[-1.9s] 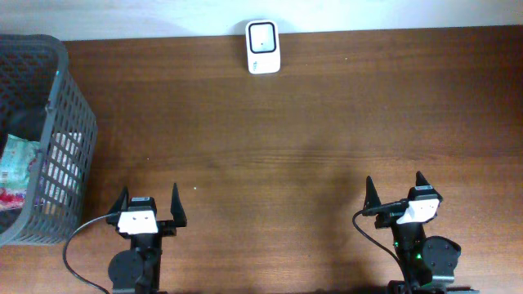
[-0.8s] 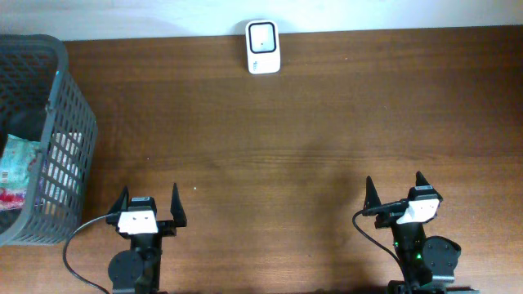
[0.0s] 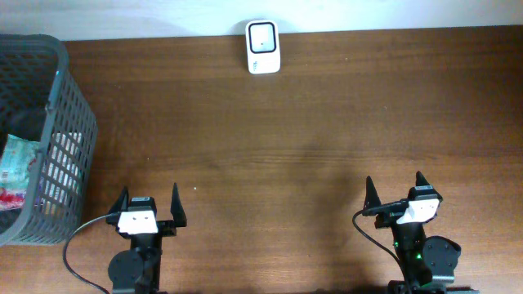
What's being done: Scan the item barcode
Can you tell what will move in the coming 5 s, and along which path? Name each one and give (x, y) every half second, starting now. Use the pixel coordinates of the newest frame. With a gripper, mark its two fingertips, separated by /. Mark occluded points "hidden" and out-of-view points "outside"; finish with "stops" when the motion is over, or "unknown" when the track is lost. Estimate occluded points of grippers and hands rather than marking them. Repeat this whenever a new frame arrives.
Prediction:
mint green wipes packet: (17, 162) (17, 162) (17, 162) (17, 162) (17, 162) (17, 162) hidden (176, 22) (280, 128) (285, 138) (285, 140)
robot's left gripper: (128, 188)/(172, 185) (115, 174)/(171, 179) (72, 104)/(141, 113) outside outside (11, 177)/(46, 161) outside (172, 30)/(174, 29) (275, 130)/(278, 130) (245, 96)/(287, 95) outside

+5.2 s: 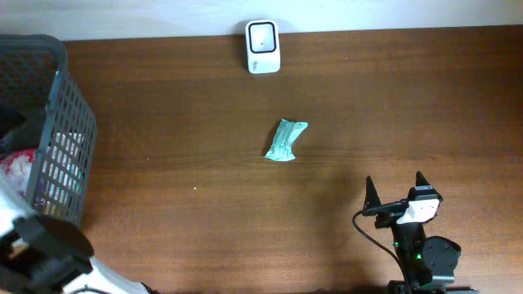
red and purple packet: (13, 179) (13, 179) (12, 155) (60, 114) (180, 102) (240, 125) (248, 139) stops
small orange tissue pack: hidden hidden hidden hidden (9, 179) (9, 179) hidden hidden hidden hidden (38, 121)
robot's left gripper: outside/(16, 134) (28, 186)/(58, 163) (41, 178)/(41, 178) (1, 64)/(1, 64) (192, 70)/(192, 70) (232, 139)/(257, 130) (56, 58)/(109, 30) outside/(13, 129) (6, 172)/(38, 161) (14, 182)/(35, 175) outside

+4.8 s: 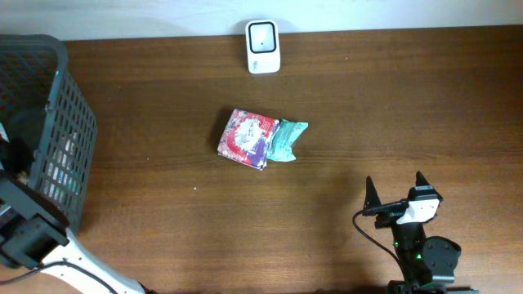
small orange tissue pack: (15, 175) (74, 39) (201, 109) (211, 131) stops
small teal tissue pack: hidden hidden hidden hidden hidden hidden hidden (0, 117) (25, 29) (143, 86) (183, 127)
robot's left gripper: (23, 173)/(23, 173) (69, 43)/(69, 43) (203, 103)/(203, 103) (187, 119)/(212, 120) outside/(9, 72) (13, 178)/(37, 152) (56, 190)/(67, 175) (22, 142)/(22, 142) (6, 37)/(6, 37) (172, 77)/(172, 77) (187, 117)/(192, 118)

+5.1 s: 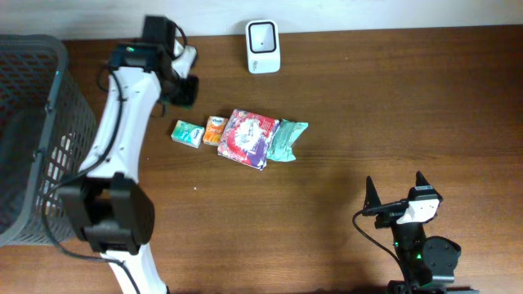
white tube with gold cap: (60, 171) (60, 171) hidden hidden hidden hidden hidden (284, 78) (305, 106) (317, 123) (317, 123)
robot's left gripper: (181, 102)/(193, 104) outside (11, 156)/(43, 133) (44, 173)/(71, 160) (42, 180)/(47, 178) outside (135, 16)/(139, 16) (333, 87)/(336, 88) (318, 109)/(337, 113) (126, 43)/(168, 32) (93, 48)/(135, 32)
robot's right gripper: (370, 178)/(413, 174) (370, 178)/(413, 174) (370, 178)/(413, 174) (370, 178)/(413, 174) (370, 178)/(413, 174) (370, 178)/(413, 174) (370, 178)/(413, 174) (370, 178)/(413, 174) (370, 178)/(413, 174) (370, 178)/(413, 174) (352, 199)/(388, 168)

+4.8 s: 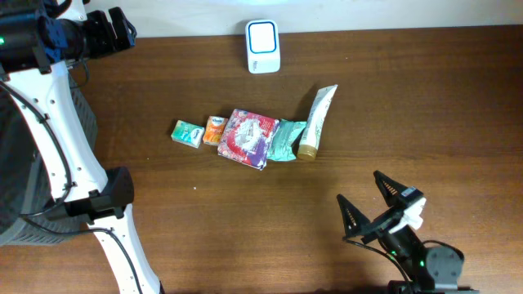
white tube with gold cap: (317, 123) (317, 123) (317, 123) (317, 123) (292, 104) (267, 84) (252, 73) (252, 75) (277, 84) (355, 122) (356, 144)
robot's right gripper: (341, 196)/(373, 175) (405, 156)/(461, 128) (337, 83)/(363, 89) (311, 110)/(343, 119) (315, 123)/(320, 125) (305, 86)/(305, 86) (248, 76)/(248, 76) (248, 77)/(248, 77) (266, 90)/(266, 91) (368, 126)/(368, 126) (332, 144)/(345, 144)

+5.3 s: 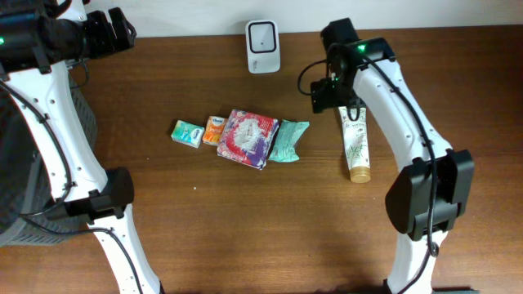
mint green wipes packet: (288, 141) (288, 141) (288, 141) (288, 141) (288, 141) (288, 141) (288, 141) (286, 141) (273, 116) (251, 81) (251, 84)
white tube with gold cap: (355, 144) (350, 145) (322, 105) (276, 38) (299, 19) (474, 106) (516, 153) (516, 159) stops
robot's right gripper: (322, 106)/(361, 102) (341, 138)/(359, 138) (327, 106)/(327, 106) (264, 20)/(264, 20) (280, 15)/(280, 15) (508, 100)/(508, 100) (430, 83)/(440, 99) (280, 140)/(296, 143) (291, 111)/(291, 111) (246, 88)/(246, 88) (268, 101)/(268, 101)

